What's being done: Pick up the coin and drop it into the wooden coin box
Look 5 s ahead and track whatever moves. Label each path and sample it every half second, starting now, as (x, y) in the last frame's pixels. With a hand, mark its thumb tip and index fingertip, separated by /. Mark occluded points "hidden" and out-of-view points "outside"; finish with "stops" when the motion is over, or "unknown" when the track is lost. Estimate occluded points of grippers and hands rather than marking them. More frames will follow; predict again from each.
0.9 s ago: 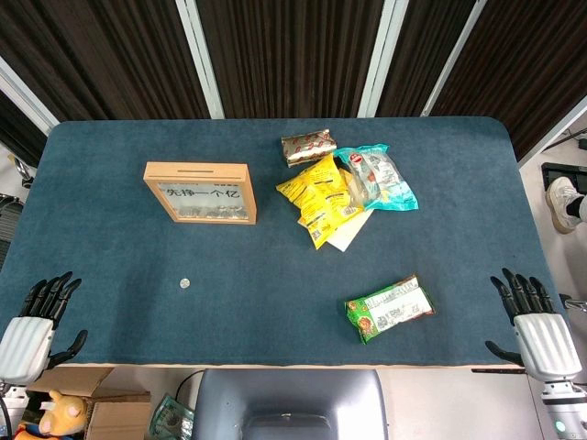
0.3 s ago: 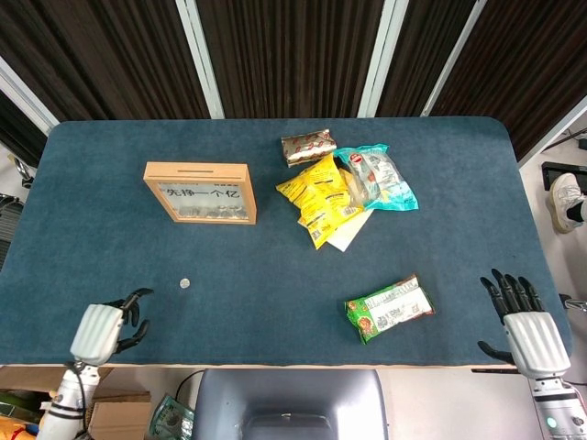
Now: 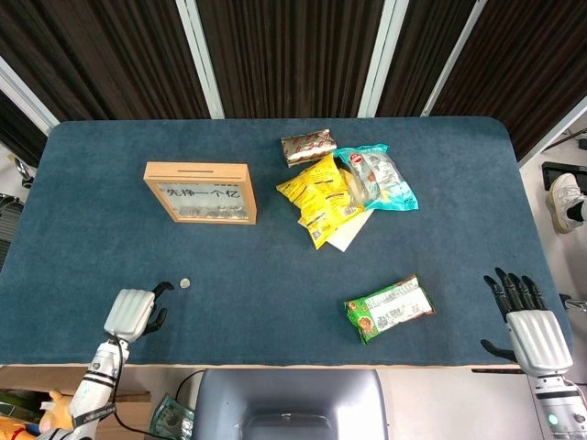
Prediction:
small silver coin: (184, 283) (184, 283) (183, 284) (183, 284) (182, 286) (182, 287) (183, 288) (169, 270) (174, 228) (192, 192) (198, 176)
left robot hand: (165, 310)/(172, 288) (182, 296)/(187, 277) (182, 295)/(187, 280) (181, 292)/(186, 279) (181, 290)/(184, 281) (182, 290)/(182, 283) (183, 291)/(182, 285) (170, 273)/(168, 266) (175, 231)/(172, 225) (194, 195)/(190, 189) (200, 178)/(197, 173)
right robot hand: (482, 341)/(485, 277) (484, 341)/(488, 277) (485, 340)/(490, 276) (486, 340)/(490, 276) (486, 340)/(490, 276) (485, 340)/(489, 276) (485, 340)/(489, 276) (486, 341)/(491, 276) (491, 339)/(500, 273) (500, 334)/(513, 268) (507, 330)/(522, 265)

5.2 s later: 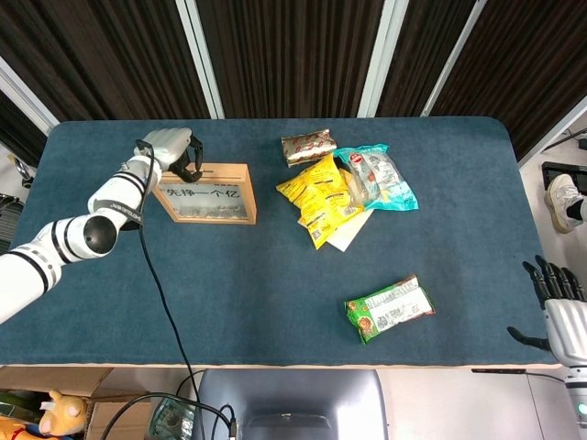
left robot hand: (201, 174)/(198, 169) (200, 174)/(198, 169) (198, 173)/(196, 168) (196, 173)/(193, 168) (194, 173)/(192, 170) (194, 172)/(192, 168) (194, 169)/(194, 165) (194, 169)/(195, 166) (196, 166)/(202, 148) (178, 182)/(190, 142) (101, 277)/(108, 226)

